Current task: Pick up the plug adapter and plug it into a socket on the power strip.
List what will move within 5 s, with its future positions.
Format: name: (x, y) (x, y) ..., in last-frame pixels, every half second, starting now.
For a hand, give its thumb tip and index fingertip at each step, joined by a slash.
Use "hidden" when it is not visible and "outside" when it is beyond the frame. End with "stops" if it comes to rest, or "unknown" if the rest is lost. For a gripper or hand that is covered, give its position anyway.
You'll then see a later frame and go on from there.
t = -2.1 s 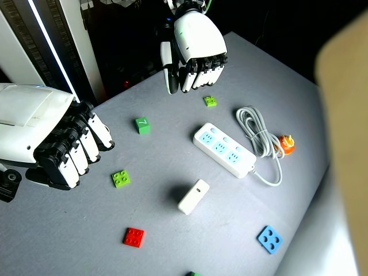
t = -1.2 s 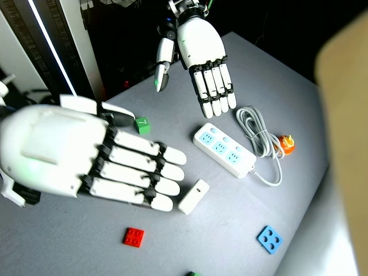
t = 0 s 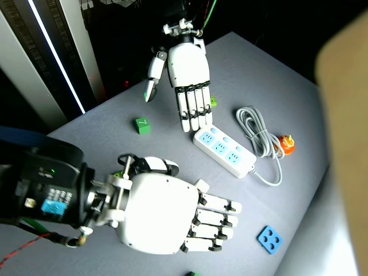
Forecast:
left robot hand: (177, 170)/(240, 209) (177, 174)/(238, 209) (177, 179)/(236, 210) (179, 182)/(237, 209) (181, 185)/(238, 208) (182, 186)/(238, 208) (182, 185)/(235, 208) (183, 183)/(229, 208) (185, 189)/(207, 201) (185, 191)/(202, 201) (183, 194)/(201, 204)
right robot hand: (147, 101)/(186, 131) (152, 106)/(192, 133) (156, 111)/(197, 136) (157, 113)/(198, 137) (157, 115)/(198, 138) stops

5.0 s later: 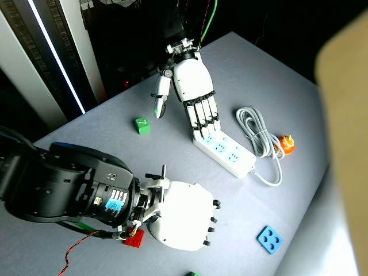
white plug adapter: (191, 201) hidden (226, 181) (226, 177) (226, 175) (228, 180) (234, 173) (234, 158) (234, 147) (234, 152) (235, 152)
left robot hand: (183, 194)/(201, 204) (211, 176)/(231, 182) (225, 165)/(244, 174) (224, 163)/(243, 171) (222, 163)/(243, 169) (221, 170)/(245, 175) (224, 168)/(252, 169) (225, 153)/(250, 155) (225, 142)/(249, 144) (227, 146)/(250, 148) (227, 147)/(250, 149)

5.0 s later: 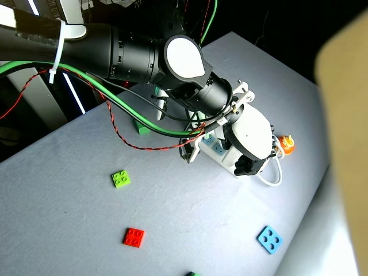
left robot hand: (227, 147)/(250, 149) (229, 149)/(251, 151) (229, 150)/(252, 152) (228, 150)/(250, 152) (227, 152)/(250, 153) (227, 153)/(251, 154) (224, 153)/(252, 156) (222, 151)/(259, 156) (222, 147)/(270, 152) (208, 143)/(253, 154) (177, 144)/(211, 162)
right robot hand: (159, 120)/(198, 140) (159, 120)/(198, 140) (159, 120)/(198, 140) (159, 120)/(198, 140) (159, 120)/(198, 140) (159, 120)/(198, 140) (159, 120)/(198, 140) (159, 120)/(198, 140) (158, 120)/(199, 141) (163, 119)/(204, 142) (173, 114)/(213, 136)

